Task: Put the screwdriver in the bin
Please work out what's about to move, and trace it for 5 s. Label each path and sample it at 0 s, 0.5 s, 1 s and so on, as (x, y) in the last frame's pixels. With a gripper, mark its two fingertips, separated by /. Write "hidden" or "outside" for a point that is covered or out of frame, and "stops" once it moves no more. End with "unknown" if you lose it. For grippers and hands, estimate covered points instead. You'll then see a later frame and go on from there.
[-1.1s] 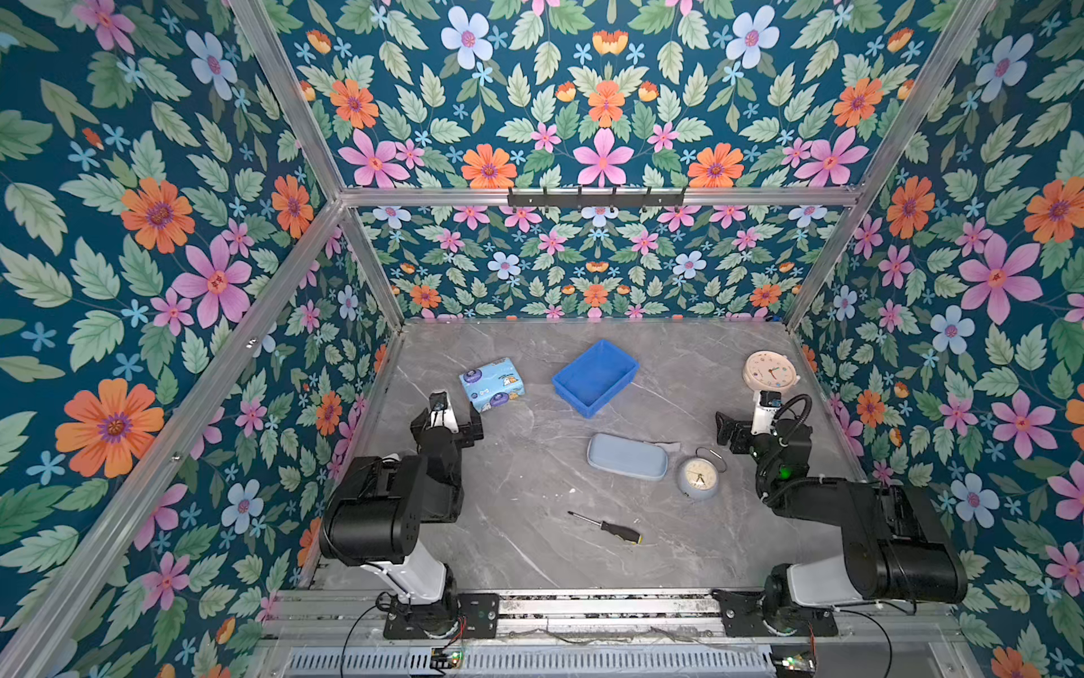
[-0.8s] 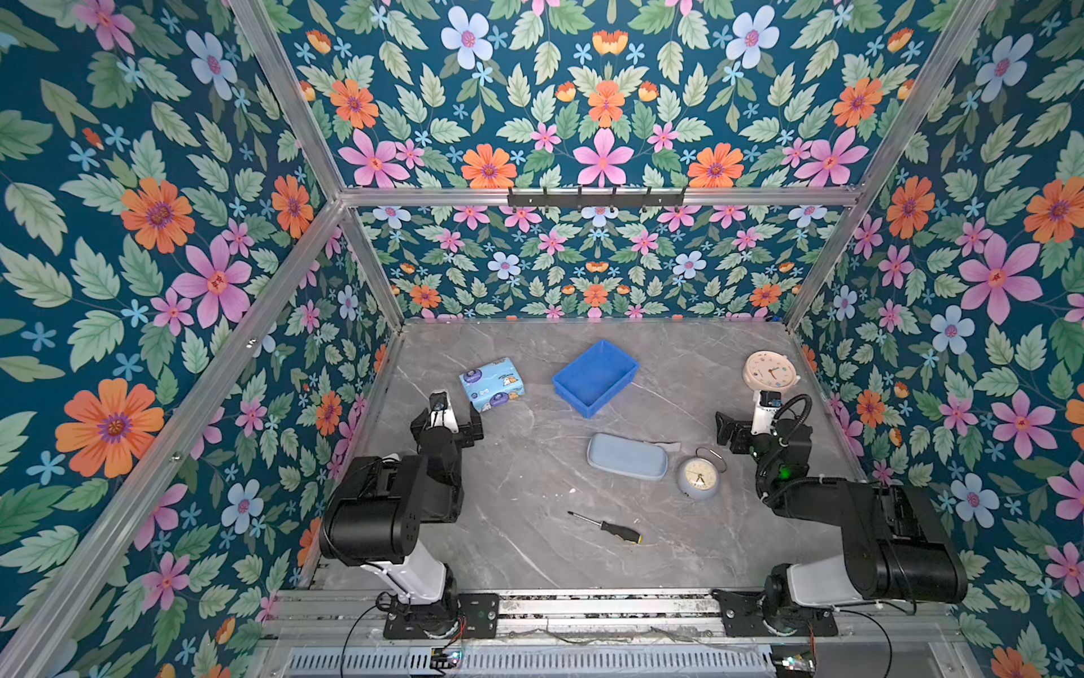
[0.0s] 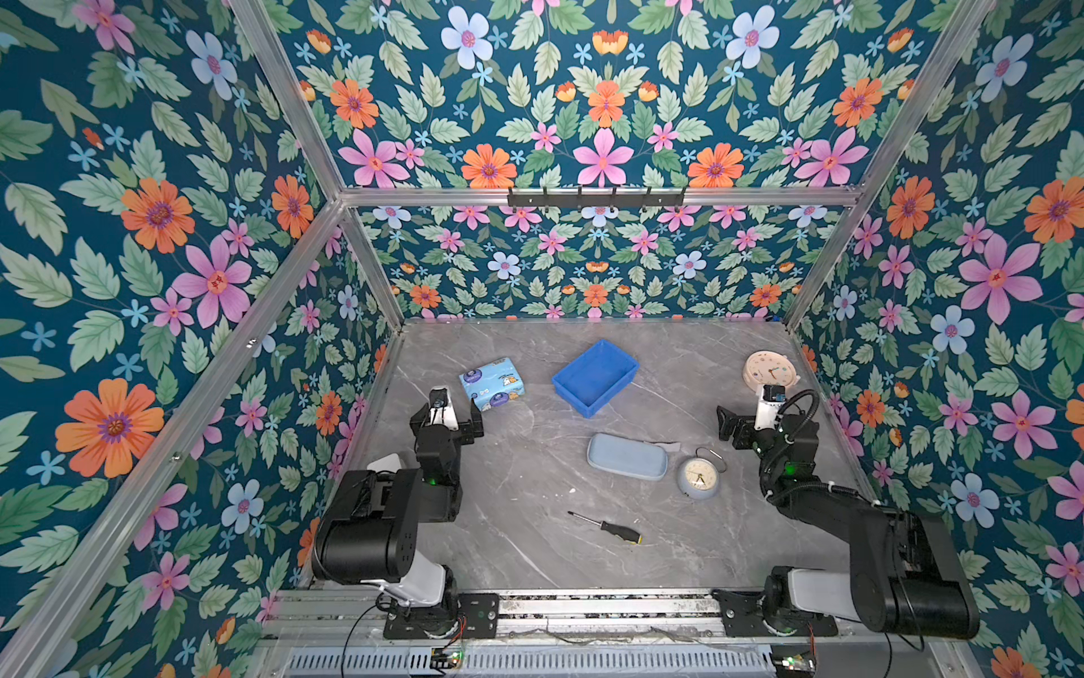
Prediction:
black and yellow screwdriver: (610, 527) (610, 527) (610, 527) (610, 527) (610, 527) (610, 527) (614, 524) (616, 515) (613, 489) (605, 432) (602, 380)
left gripper: (423, 403)/(473, 400) (481, 395)/(523, 403) (555, 426)/(574, 446) (597, 480)/(600, 506) (609, 512)/(602, 536) (611, 515)/(603, 531) (610, 518)/(605, 526) (611, 510)/(609, 519) (609, 486)/(610, 496) (600, 431)/(606, 439) (597, 381)/(605, 387)
right gripper: (718, 405)/(764, 403) (712, 412)/(757, 403) (694, 467)/(726, 445) (690, 512)/(713, 482) (691, 520)/(713, 490) (692, 520)/(714, 490) (693, 520)/(715, 490) (693, 519)/(715, 489) (692, 510)/(714, 479) (686, 488)/(710, 454) (677, 454)/(702, 414)

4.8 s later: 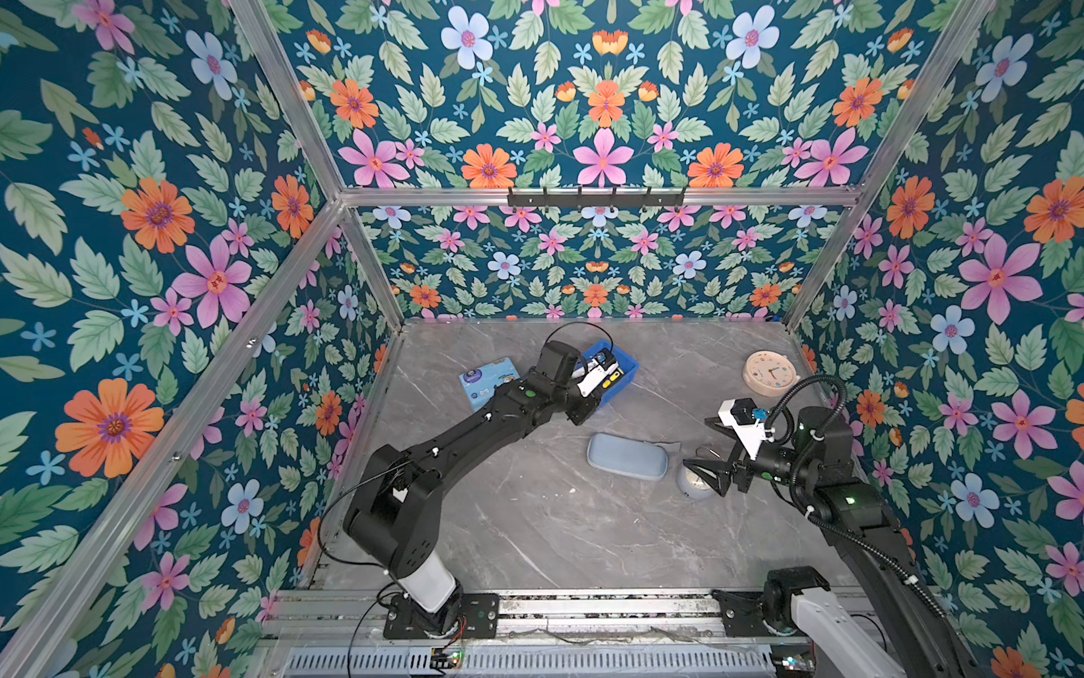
black and yellow screwdriver: (601, 390) (604, 366) (600, 360) (600, 371) stops
left gripper: (596, 390)/(603, 397) (598, 367)/(607, 372) (594, 362)/(604, 367) (593, 373)/(603, 378) (586, 370)/(612, 383) (579, 360)/(612, 371) (540, 372)/(580, 381) (481, 404)/(527, 410) (434, 420)/(484, 418) (424, 414)/(474, 411) (422, 411)/(471, 408)
right gripper: (681, 461)/(705, 420) (672, 443)/(698, 404) (669, 436)/(696, 397) (669, 436)/(696, 397) (669, 434)/(696, 395) (669, 430)/(697, 394) (680, 419)/(715, 393) (703, 412)/(745, 399) (719, 410)/(765, 406) stops

